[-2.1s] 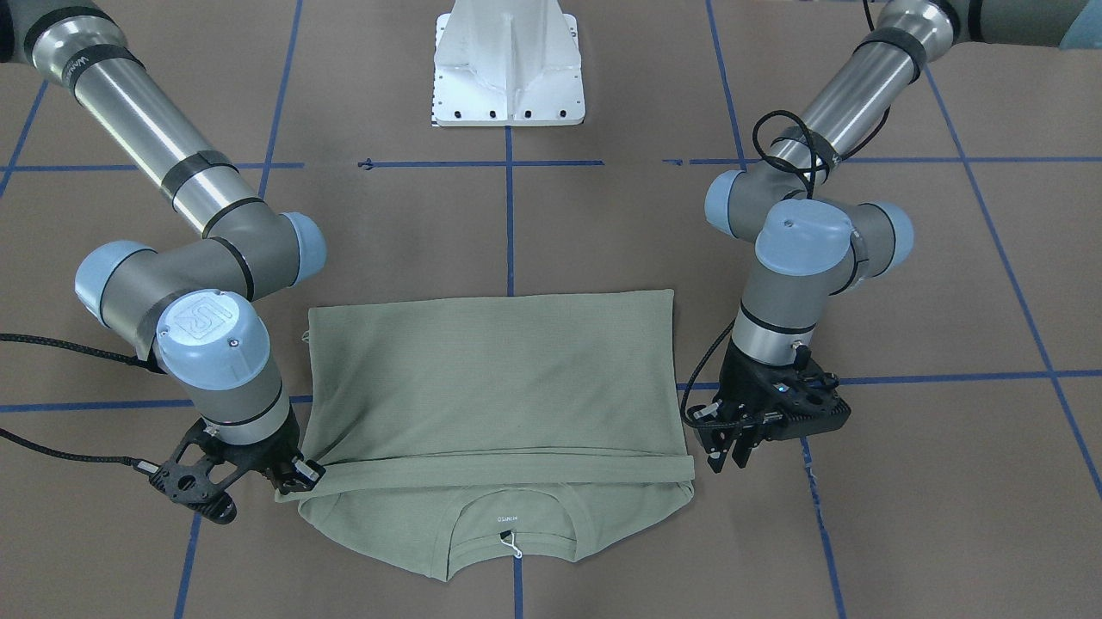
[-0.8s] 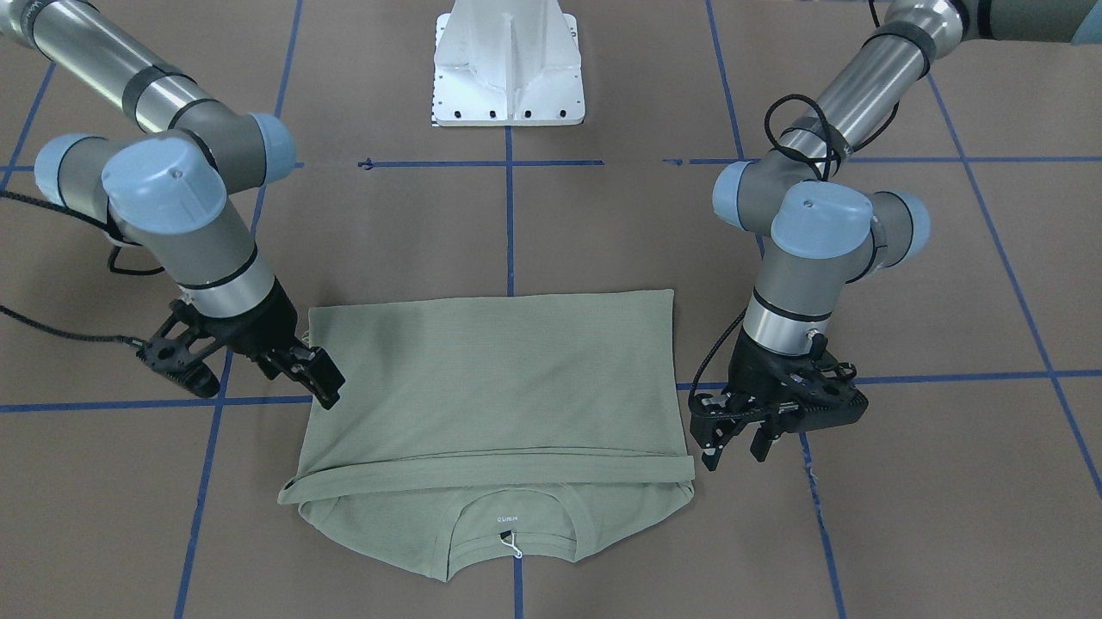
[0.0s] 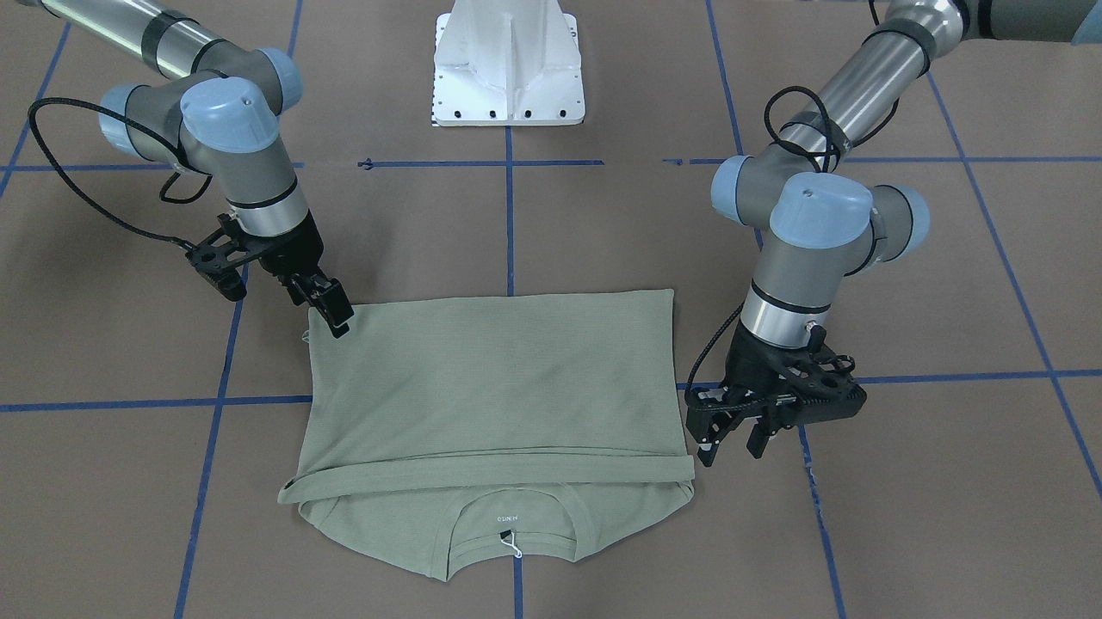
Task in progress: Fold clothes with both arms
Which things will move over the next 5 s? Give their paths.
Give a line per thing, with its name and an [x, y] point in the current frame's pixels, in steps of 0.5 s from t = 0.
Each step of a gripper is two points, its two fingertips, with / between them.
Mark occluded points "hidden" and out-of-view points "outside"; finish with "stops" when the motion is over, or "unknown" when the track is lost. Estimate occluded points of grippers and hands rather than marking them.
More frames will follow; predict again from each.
green T-shirt: [494, 423] [494, 423] [494, 423] [478, 401] [446, 356] [417, 292] [417, 292] [417, 292] [417, 292] [437, 303] [467, 320]
robot's left gripper: [751, 455]/[705, 462] [752, 448]/[705, 454] [755, 446]/[709, 452] [763, 441]/[717, 447] [752, 417]/[706, 419] [706, 330]/[663, 327] [636, 259]/[595, 260] [616, 255]/[578, 259] [609, 265]/[578, 269] [609, 282]/[605, 282] [654, 342]/[654, 343]
robot's right gripper: [342, 335]/[305, 305] [334, 327]/[300, 300] [328, 322]/[316, 312] [323, 302]/[322, 301] [327, 185]/[326, 184] [346, 95]/[342, 93] [361, 109]/[330, 88] [334, 176]/[288, 150] [333, 195]/[287, 169] stops

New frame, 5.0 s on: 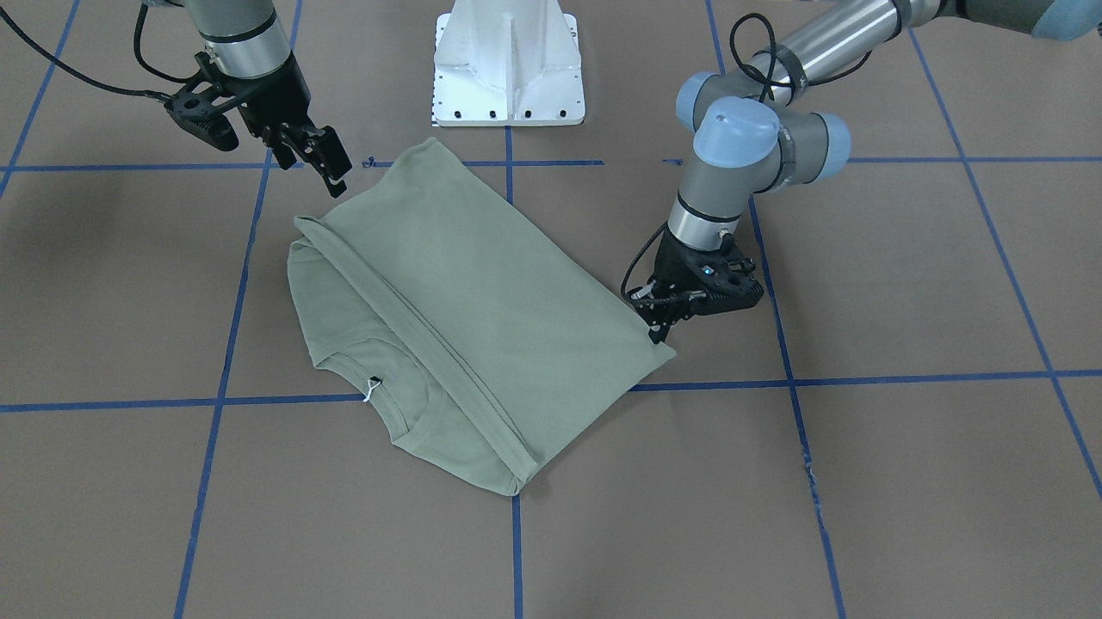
green T-shirt: [467, 320] [489, 355] [511, 390] [522, 407] stops
robot's left gripper: [654, 342]/[654, 343] [671, 495]/[670, 495] [660, 547]/[651, 548] [683, 476]/[634, 478] [715, 423]/[669, 420] [728, 416]/[682, 414] [743, 412]/[698, 413] stops
robot's right gripper: [339, 194]/[293, 169] [340, 196]/[293, 170] [343, 202]/[296, 177] [390, 215]/[338, 194] [434, 210]/[375, 215] [451, 224]/[409, 240] [464, 224]/[436, 238] [468, 226]/[443, 239] stops

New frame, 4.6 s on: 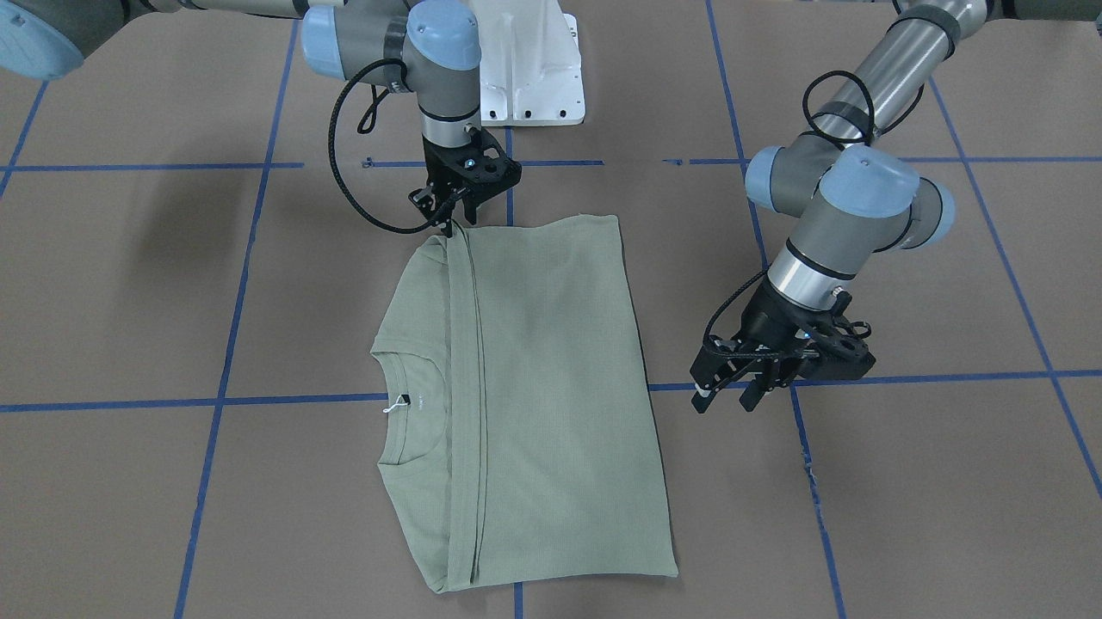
green T-shirt: [522, 407] [520, 406] [519, 405] [516, 401] [511, 395] stops
robot's left gripper: [742, 408]/[697, 409] [741, 408]/[697, 409] [739, 407]/[695, 408] [733, 399]/[689, 401] [727, 392]/[683, 394] [724, 390]/[679, 391] [721, 386]/[676, 387] [720, 384]/[675, 385] [718, 383]/[674, 384] [715, 376]/[669, 377] [708, 368]/[662, 367]
robot's right gripper: [471, 223]/[449, 235] [464, 227]/[452, 234] [443, 233]/[443, 233] [402, 218]/[401, 218] [405, 209]/[396, 212] [414, 230]/[371, 240] [436, 315]/[384, 325] [448, 360]/[391, 374] [417, 388]/[358, 405] [355, 410]/[292, 433] [385, 346]/[321, 353]

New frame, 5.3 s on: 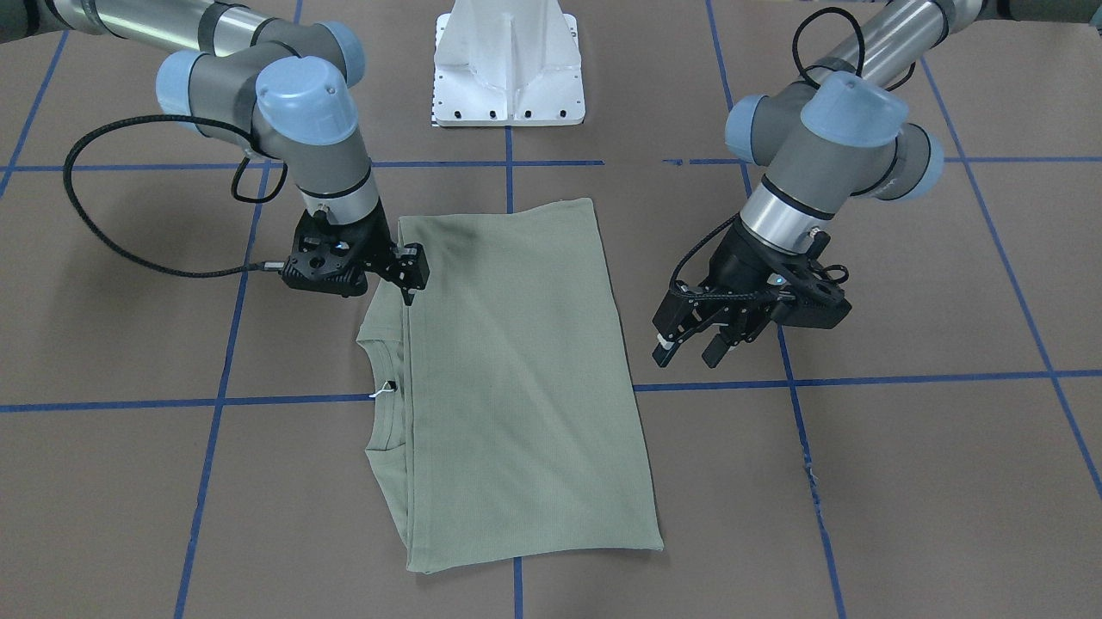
green T-shirt: [506, 389] [506, 389] [506, 389] [506, 389] [506, 389] [506, 389] [506, 389] [501, 378] [495, 367] [490, 358] [489, 355]
robot's left gripper: [705, 364]/[659, 363] [704, 349]/[658, 346] [703, 345]/[657, 342] [704, 345]/[658, 342] [706, 345]/[660, 342] [706, 344]/[660, 341] [707, 343]/[661, 339] [706, 337]/[660, 333] [641, 267]/[599, 264] [598, 210]/[561, 212] [589, 179]/[555, 184]
robot's right gripper: [408, 302]/[350, 296] [436, 266]/[394, 246] [434, 257]/[401, 233] [431, 252]/[400, 228] [427, 250]/[398, 226] [423, 253]/[396, 232] [412, 250]/[407, 245] [415, 245]/[412, 243] [415, 221]/[412, 219] [411, 195]/[408, 193] [407, 194]/[405, 192]

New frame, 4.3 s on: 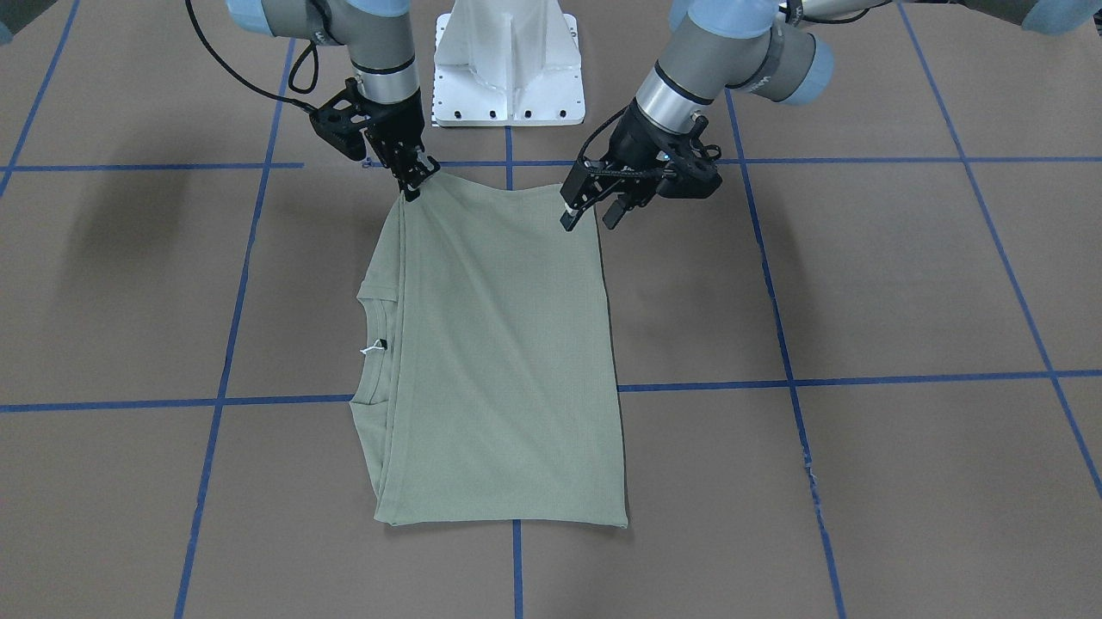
green T-shirt: [491, 359] [490, 357] [488, 354] [487, 351] [488, 346] [489, 340] [494, 302] [499, 271] [498, 281] [498, 304] [499, 328]
robot's left gripper: [605, 228]/[566, 229] [594, 190]/[559, 194] [586, 175]/[552, 180] [588, 182]/[557, 188] [576, 187]/[567, 189] [576, 174]/[574, 174] [601, 129]/[599, 129] [589, 80]/[588, 80] [591, 122]/[590, 122] [617, 243]/[615, 243] [612, 326]/[610, 326]
robot's right gripper: [413, 200]/[410, 198] [408, 194]/[405, 192] [408, 193]/[405, 191] [407, 194]/[404, 191] [408, 193]/[405, 191] [414, 189]/[412, 187] [430, 156]/[427, 155] [421, 122]/[418, 121] [405, 156]/[402, 154] [401, 253]/[398, 251] [406, 323]/[403, 321]

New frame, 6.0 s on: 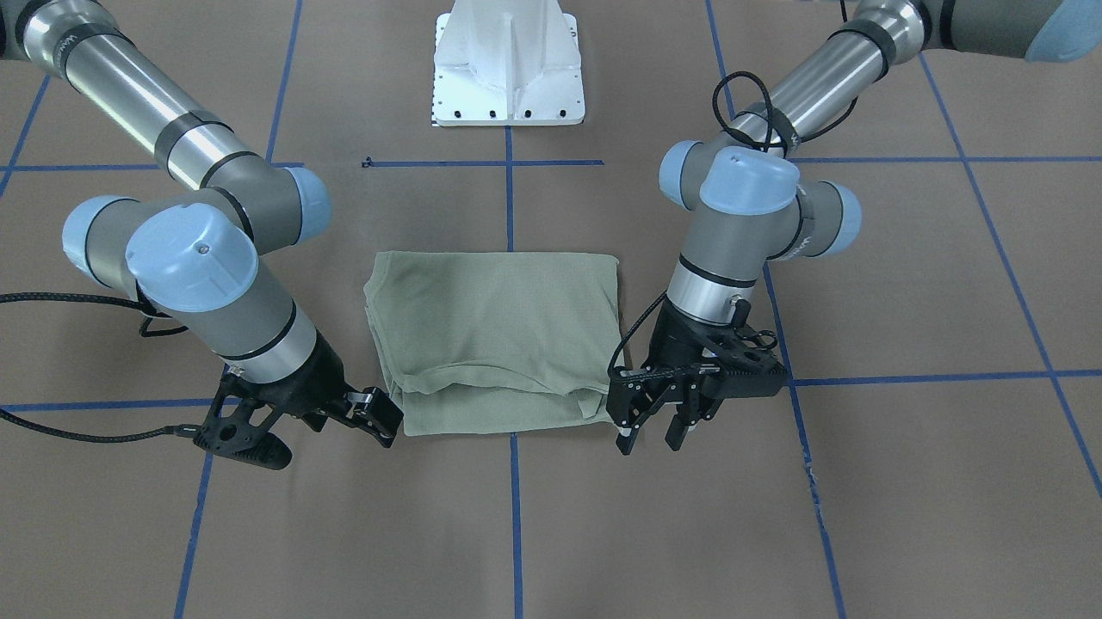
robot's left gripper: [670, 447]/[625, 450] [749, 398]/[702, 389] [891, 367]/[839, 352] [1063, 296]/[1006, 279] outside/[1056, 224] outside/[1094, 188] outside/[1098, 188] outside/[1098, 190] outside/[1098, 191] stops
robot's right gripper: [388, 441]/[326, 427] [271, 419]/[209, 407] [54, 374]/outside outside outside outside outside outside outside outside outside

